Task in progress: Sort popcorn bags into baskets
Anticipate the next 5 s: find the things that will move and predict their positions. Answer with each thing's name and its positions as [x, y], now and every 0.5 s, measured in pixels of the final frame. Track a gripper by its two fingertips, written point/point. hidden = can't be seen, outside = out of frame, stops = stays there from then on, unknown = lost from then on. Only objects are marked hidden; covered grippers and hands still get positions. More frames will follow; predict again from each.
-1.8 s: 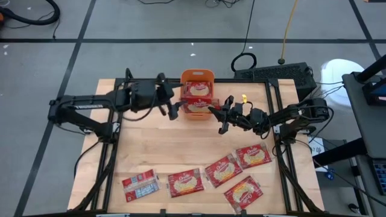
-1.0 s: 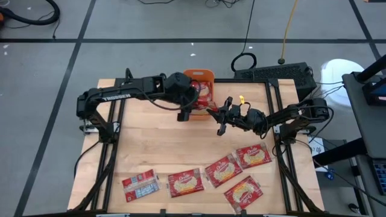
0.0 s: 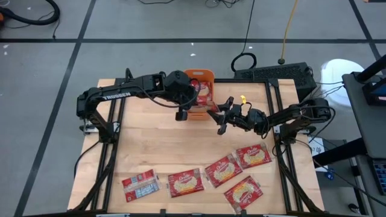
red popcorn bag: [200, 107] [197, 102] [196, 97] stops
robot's left gripper: [197, 103]/[197, 104] [193, 97]/[193, 98] [190, 94]/[190, 95] [190, 100]/[190, 101] [193, 100]/[193, 101] [193, 97]/[193, 100] [180, 80]/[185, 93] [176, 90]/[180, 99] [182, 98]/[186, 106] stops
robot's right gripper: [207, 111]/[209, 106] [212, 108]/[216, 102] [213, 98]/[216, 90] [199, 102]/[201, 92] [200, 103]/[200, 98] [201, 99]/[201, 99] [202, 97]/[202, 97] [204, 93]/[204, 93] [206, 93]/[206, 92] [206, 95]/[206, 95] [205, 97]/[205, 95]

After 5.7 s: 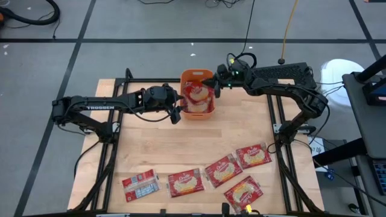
red popcorn bag: [197, 94] [200, 98] [200, 106] stops
robot's left gripper: [184, 98]/[187, 106] [186, 97]/[189, 105] [187, 101]/[190, 109] [187, 101]/[190, 110] [188, 101]/[190, 110] [188, 102]/[190, 110] [188, 102]/[190, 110] [188, 103]/[191, 112] [189, 107]/[191, 116] stops
robot's right gripper: [201, 82]/[201, 82] [205, 88]/[205, 88] [206, 96]/[206, 95] [207, 98]/[209, 94] [204, 95]/[205, 90] [203, 97]/[202, 92] [208, 100]/[208, 96] [215, 98]/[218, 92] [218, 102]/[223, 96] [217, 110]/[221, 106] [214, 106]/[217, 102]

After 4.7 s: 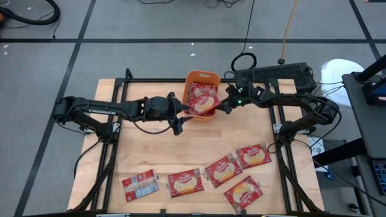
red popcorn bag: [203, 104] [201, 103] [200, 101] [202, 102] [205, 101] [205, 99] [199, 99] [192, 99] stops
robot's left gripper: [191, 108]/[193, 117] [192, 109]/[194, 118] [191, 107]/[193, 116] [188, 90]/[192, 98] [193, 89]/[198, 100] [204, 96]/[205, 104] [199, 103]/[199, 104] [185, 98]/[185, 99] [182, 99]/[182, 100] [181, 98]/[181, 99] [181, 91]/[182, 98]
robot's right gripper: [214, 107]/[218, 103] [212, 104]/[214, 102] [211, 98]/[211, 98] [208, 97]/[208, 97] [211, 91]/[211, 91] [211, 89]/[211, 89] [212, 92]/[212, 92] [214, 96]/[216, 90] [199, 98]/[202, 89] [189, 101]/[190, 94] [192, 96]/[192, 96]

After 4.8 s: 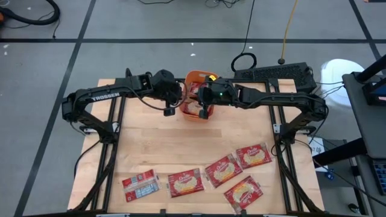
red popcorn bag: [190, 98] [190, 99] [202, 87] [202, 91] [202, 96] [201, 101] [202, 104] stops
robot's left gripper: [181, 98]/[181, 99] [174, 82]/[179, 93] [174, 89]/[178, 97] [174, 104]/[178, 112] [176, 110]/[179, 118] [182, 113]/[184, 122] stops
robot's right gripper: [190, 97]/[190, 97] [193, 97]/[193, 96] [209, 89]/[209, 89] [206, 92]/[206, 92] [205, 95]/[206, 95] [205, 99]/[207, 99] [204, 106]/[206, 106] [210, 109]/[213, 108] [223, 114]/[226, 112] [219, 106]/[220, 103] [219, 114]/[219, 106]

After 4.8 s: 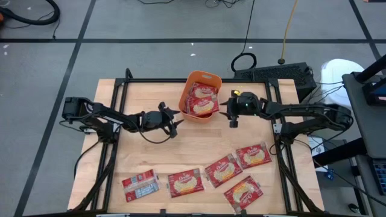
red popcorn bag: [204, 105] [204, 105] [203, 105] [203, 105] [200, 105] [198, 105] [198, 106] [199, 107] [199, 107] [196, 106] [194, 105]
robot's right gripper: [219, 112]/[219, 105] [220, 113]/[221, 107] [218, 111]/[218, 107] [215, 111]/[215, 110] [209, 110]/[209, 109] [204, 110]/[204, 110] [204, 114]/[204, 112] [215, 109]/[215, 104] [219, 105]/[219, 105] [214, 100]/[214, 100] [212, 99]/[212, 99]

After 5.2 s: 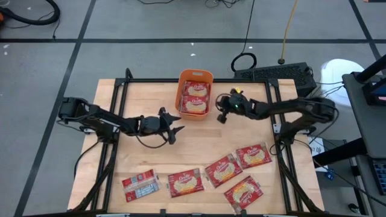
red popcorn bag: [186, 183] [186, 183] [186, 183] [186, 183] [186, 183] [186, 183] [189, 182] [189, 178] [190, 165] [191, 158] [191, 160]
robot's left gripper: [181, 118]/[184, 126] [179, 114]/[183, 122] [179, 113]/[183, 120] [180, 117]/[183, 125] [178, 140]/[179, 149] [165, 172]/[164, 182] [172, 175]/[171, 182] [176, 166]/[176, 167] [181, 152]/[181, 152] [186, 148]/[186, 148] [188, 152]/[188, 152]
robot's right gripper: [215, 103]/[215, 103] [206, 115]/[206, 115] [208, 109]/[208, 109] [208, 110]/[208, 110] [213, 133]/[213, 133] [213, 151]/[213, 151] [213, 153]/[213, 153] [214, 150]/[214, 150] [212, 145]/[213, 143] [200, 155]/[201, 145] [198, 158]/[198, 149]

